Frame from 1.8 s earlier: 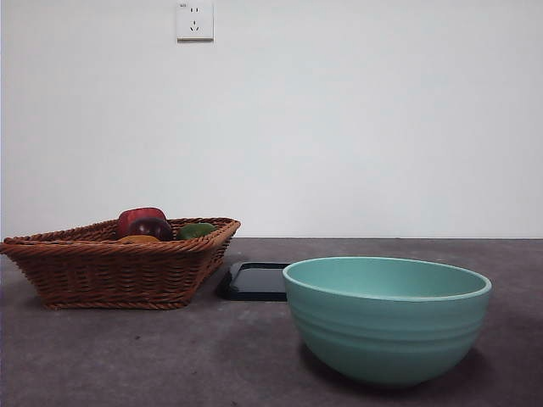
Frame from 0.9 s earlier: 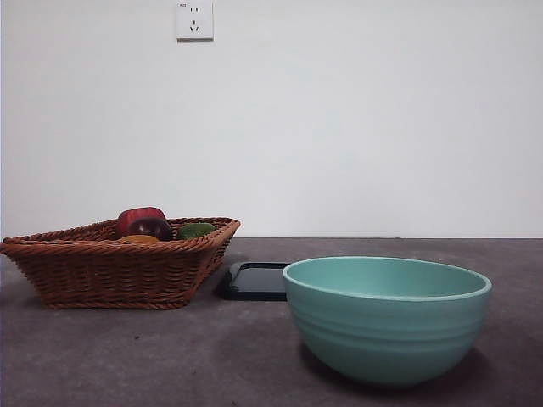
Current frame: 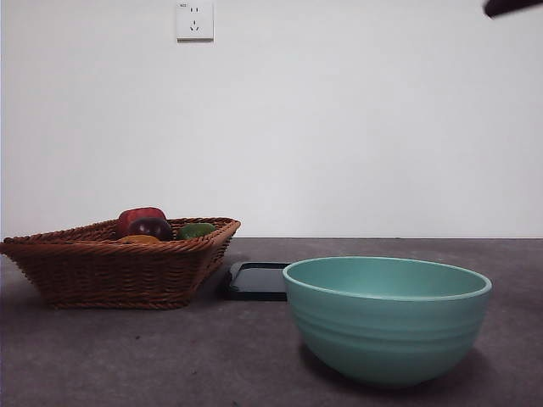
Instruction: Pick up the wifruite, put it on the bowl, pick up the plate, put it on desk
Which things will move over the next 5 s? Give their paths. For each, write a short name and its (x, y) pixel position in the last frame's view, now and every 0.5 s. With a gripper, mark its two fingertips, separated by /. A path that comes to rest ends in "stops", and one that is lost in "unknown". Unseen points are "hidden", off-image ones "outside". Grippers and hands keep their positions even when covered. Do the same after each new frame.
orange round fruit: (138, 257) (138, 257) (138, 257) (138, 257) (138, 257) (138, 257) (138, 257) (138, 257) (131, 223) (149, 111) (240, 48)
left black gripper: outside outside outside outside (38, 19)/(127, 0) (70, 112)/(159, 88) (89, 206)/(173, 193) (93, 263)/(173, 256) (99, 238)/(164, 235) (121, 121)/(186, 121) (208, 67)/(286, 53)

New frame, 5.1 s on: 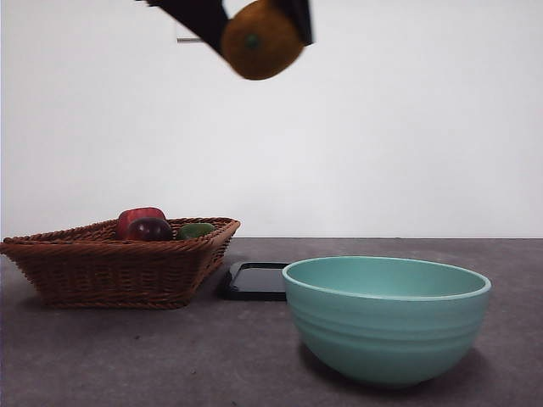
orange round fruit: (262, 40) (368, 163) (394, 275) (398, 302) (405, 323) (409, 324) stops
left black gripper: (229, 61)/(310, 44) (327, 183)/(427, 180) (354, 295)/(445, 299) (358, 323)/(442, 329) (338, 303)/(451, 301) (306, 145)/(442, 98) outside outside outside outside outside

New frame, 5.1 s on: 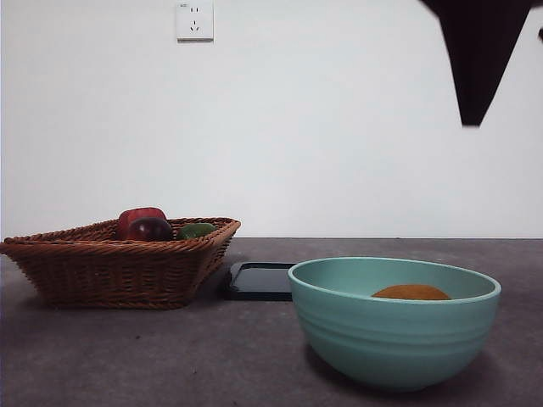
orange round fruit: (410, 325) (410, 325) (406, 325) (381, 326) (359, 265) hidden hidden hidden hidden hidden hidden
teal bowl: (394, 322) (394, 322) (394, 322) (394, 322) (369, 262) (335, 241) (336, 254) (338, 257) stops
right black gripper: (471, 125)/(541, 131) (450, 217)/(539, 225) (451, 291)/(541, 288) (450, 320)/(474, 320) (422, 250)/(433, 250) (379, 229)/(386, 231) (375, 214)/(393, 220) (369, 125)/(426, 140) (392, 19)/(467, 42) outside outside

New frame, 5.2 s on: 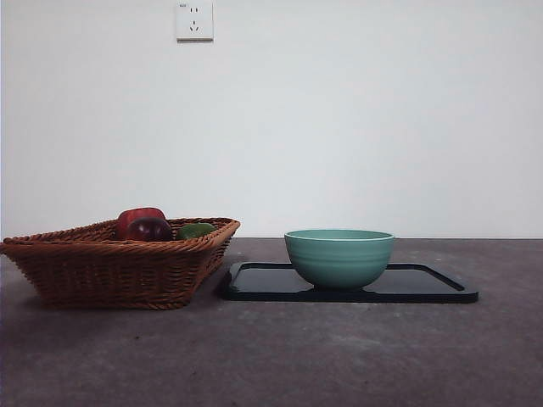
orange round fruit: hidden hidden hidden hidden hidden (328, 259) hidden (327, 189) (313, 128) (195, 87) (136, 162)
left black gripper: outside (105, 120)/(229, 50) (233, 156)/(338, 123) (287, 199)/(373, 178) (302, 242)/(382, 232) (300, 253)/(377, 248) (306, 256)/(367, 253) (305, 222)/(359, 216) (289, 138)/(344, 123) (169, 90)/(230, 86) (112, 161)/(169, 162)

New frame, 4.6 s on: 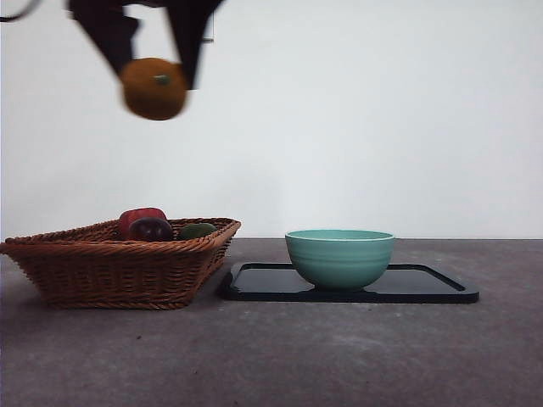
orange round fruit: (154, 88) (132, 182) (137, 223) (141, 255) stops
left black gripper: (127, 87)/(190, 89) (108, 181)/(164, 181) (113, 221)/(167, 221) (113, 242)/(171, 242) (100, 213)/(175, 213) outside outside outside outside outside outside
right black gripper: outside outside outside outside outside outside outside outside (401, 121)/(495, 156) (364, 166)/(447, 191) (355, 229)/(404, 242)

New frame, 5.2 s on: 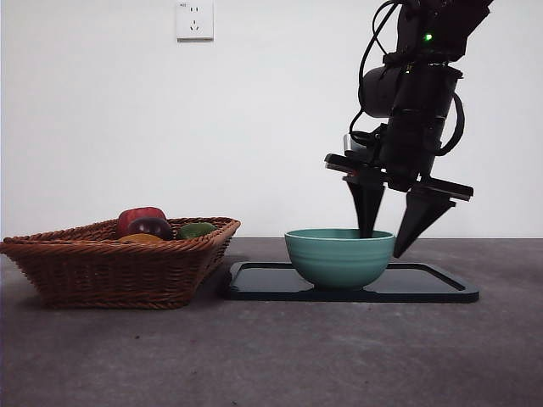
teal bowl: (339, 259) (350, 219) (384, 186) (384, 305) (378, 321) (377, 326) stops
right black gripper: (365, 250)/(396, 258) (393, 210)/(400, 212) (435, 170)/(444, 172) (434, 283)/(445, 284) (429, 304)/(441, 305) (392, 218)/(475, 244) outside outside outside outside outside

